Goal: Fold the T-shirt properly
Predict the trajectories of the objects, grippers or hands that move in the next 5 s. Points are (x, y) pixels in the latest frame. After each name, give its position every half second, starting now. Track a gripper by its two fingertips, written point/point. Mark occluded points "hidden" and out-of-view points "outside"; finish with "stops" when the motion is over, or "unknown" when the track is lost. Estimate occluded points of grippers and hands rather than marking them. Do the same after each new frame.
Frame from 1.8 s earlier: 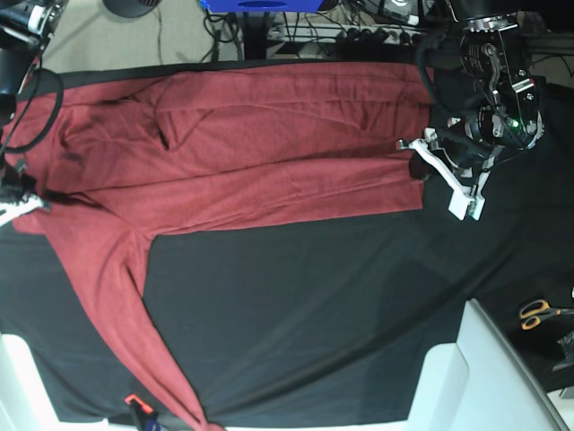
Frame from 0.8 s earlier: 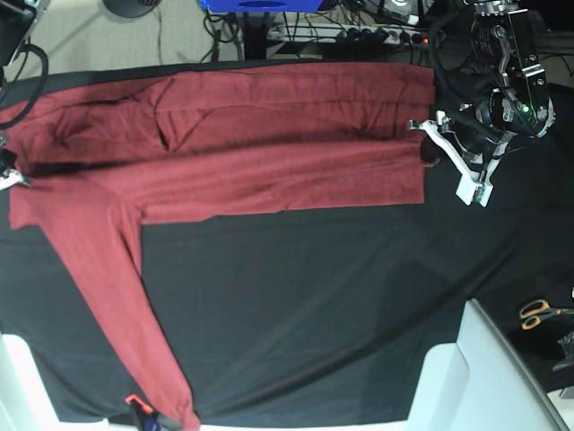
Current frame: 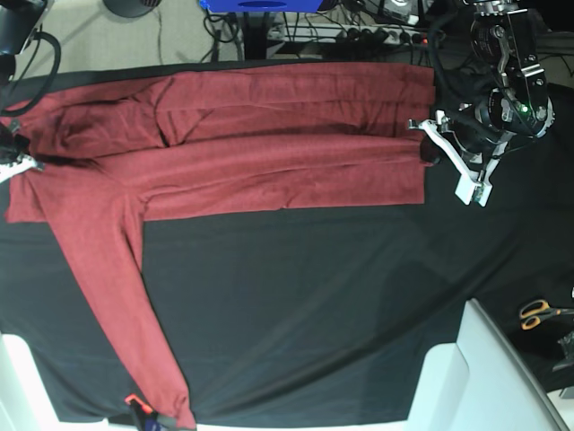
robot's left gripper: (428, 158)/(426, 158) (424, 147)/(423, 146) (424, 144)/(423, 144) (411, 133)/(409, 132) (414, 131)/(412, 131) (417, 128)/(416, 127) (418, 127)/(416, 127) (435, 132)/(415, 127) (474, 152)/(439, 147) (481, 157)/(446, 153) (481, 164)/(446, 160)
robot's right gripper: (22, 173)/(22, 173) (20, 176)/(20, 175) (15, 179)/(15, 178) (18, 174)/(18, 174) (20, 169)/(19, 169) (13, 169)/(13, 168) (14, 169)/(13, 168) (13, 169)/(12, 168) (13, 169)/(12, 169) (1, 175)/outside (10, 224)/(9, 223)

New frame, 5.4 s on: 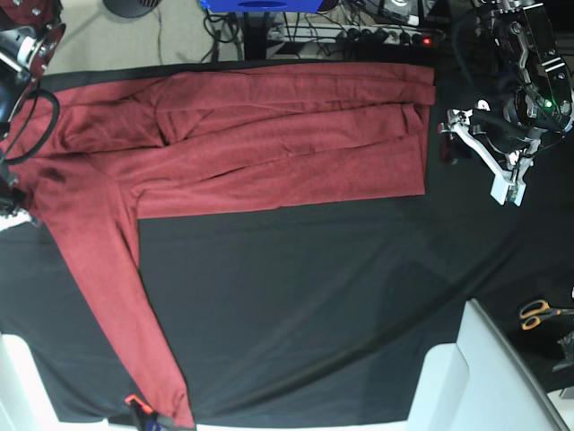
robot's left gripper: (481, 164)/(446, 160) (480, 160)/(446, 157) (480, 160)/(445, 156) (481, 160)/(446, 156) (500, 151)/(466, 150) (494, 148)/(460, 147) (494, 148)/(460, 148) (495, 148)/(461, 148) (495, 150)/(461, 149) (494, 149)/(460, 149) (478, 154)/(445, 152)
robot's right gripper: (18, 227)/(17, 226) (14, 216)/(14, 216) (1, 230)/(0, 230) (70, 302)/(46, 298) (63, 289)/(42, 279) (76, 269)/(54, 260) (58, 259)/(58, 259) (71, 265)/(52, 257) (76, 264)/(64, 259) (75, 253)/(74, 252) (92, 232)/(91, 232)

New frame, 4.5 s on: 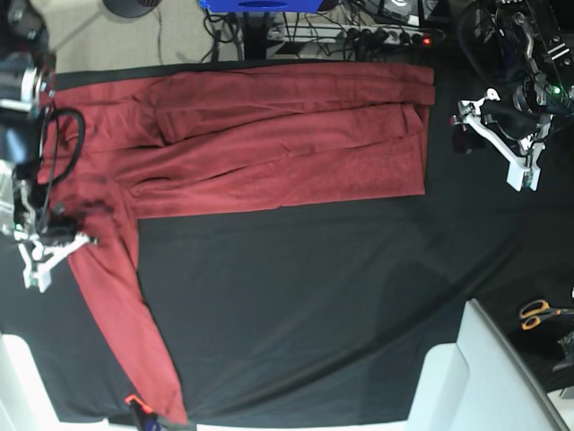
robot's left gripper: (494, 149)/(460, 149) (478, 154)/(445, 152) (480, 154)/(446, 152) (480, 154)/(446, 152) (480, 154)/(446, 153) (478, 148)/(444, 147) stops
robot's right gripper: (75, 253)/(74, 252) (92, 232)/(91, 232) (111, 195)/(110, 195) (124, 148)/(123, 148) (127, 146)/(126, 146) (107, 139)/(98, 139) (57, 199)/(39, 192) (48, 193)/(41, 190) (28, 177)/(28, 177) (6, 178)/(5, 178) (105, 279)/(79, 275)

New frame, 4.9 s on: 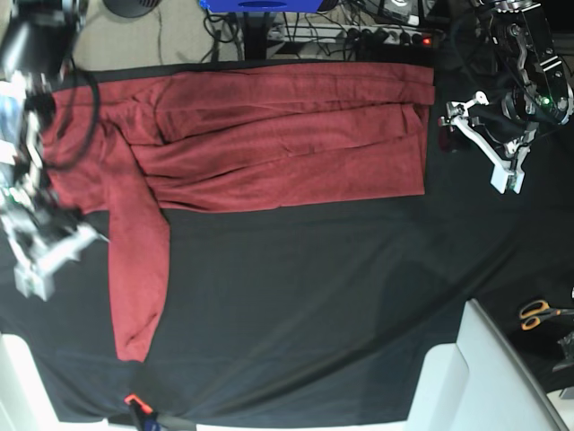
red long-sleeved T-shirt: (205, 157) (205, 157) (205, 157) (205, 157) (205, 156) (208, 150) (211, 145) stops
robot's left gripper: (480, 149)/(447, 148) (487, 147)/(453, 145) (483, 141)/(450, 140) (484, 149)/(451, 148) (488, 151)/(455, 149) (490, 160)/(457, 159) (496, 159)/(464, 158) (498, 159)/(466, 158) (500, 158)/(467, 157) (549, 126)/(520, 123) (545, 104)/(516, 101)
robot's right gripper: (82, 266)/(68, 264) (106, 283)/(78, 272) (129, 282)/(101, 272) (126, 274)/(119, 272) (122, 277)/(121, 277) (148, 234)/(147, 234) (198, 176)/(197, 177) (234, 140)/(233, 141) (248, 128)/(247, 129) (255, 149)/(230, 157) (225, 222)/(203, 225)

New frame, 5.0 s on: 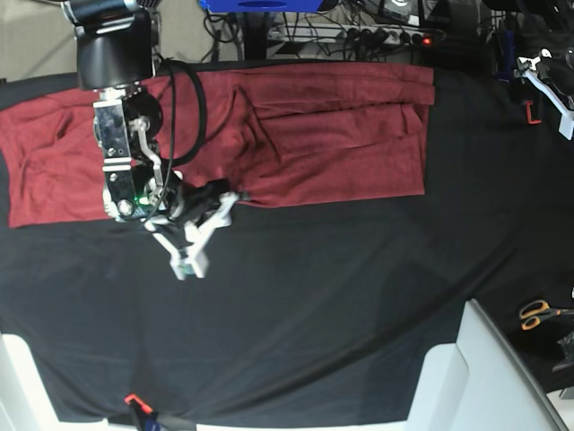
robot's left gripper: (545, 104)/(516, 101) (541, 103)/(513, 100) (542, 104)/(513, 101) (543, 117)/(514, 114) (545, 114)/(517, 111) (547, 115)/(518, 112) (547, 115)/(518, 112) (547, 115)/(518, 112) (519, 102)/(482, 104) (454, 128)/(418, 129) (407, 138)/(369, 132)
robot's right gripper: (225, 222)/(203, 225) (209, 218)/(187, 219) (199, 220)/(198, 220) (253, 173)/(251, 174) (325, 149)/(324, 150) (373, 125)/(373, 126) (379, 134)/(378, 135) (353, 211)/(320, 241) (173, 187)/(139, 194) (173, 157)/(141, 163) (173, 155)/(141, 161)

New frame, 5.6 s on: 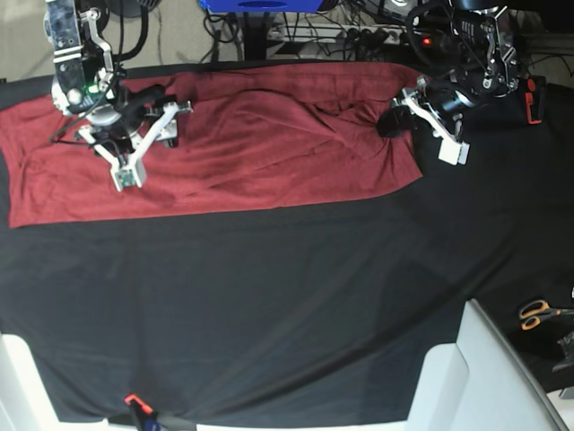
red long-sleeved T-shirt: (210, 144) (221, 146) (234, 148) (225, 148) (217, 149) (212, 149) stops
robot's left gripper: (388, 131)/(386, 132) (470, 150)/(467, 150) (408, 145)/(404, 142) (325, 163)/(321, 161) (290, 178)/(286, 176) (259, 173)/(255, 171) (246, 190)/(232, 182) (208, 210)/(191, 201) (343, 195)/(343, 194) (306, 180)/(305, 180) (317, 175)/(317, 175)
robot's right gripper: (173, 149)/(142, 155) (174, 145)/(142, 151) (174, 145)/(143, 151) (173, 141)/(142, 147) (173, 141)/(141, 147) (173, 142)/(141, 147) (173, 143)/(141, 148) (172, 144)/(141, 149) (171, 152)/(145, 158) (157, 151)/(156, 151) (157, 148)/(156, 148)

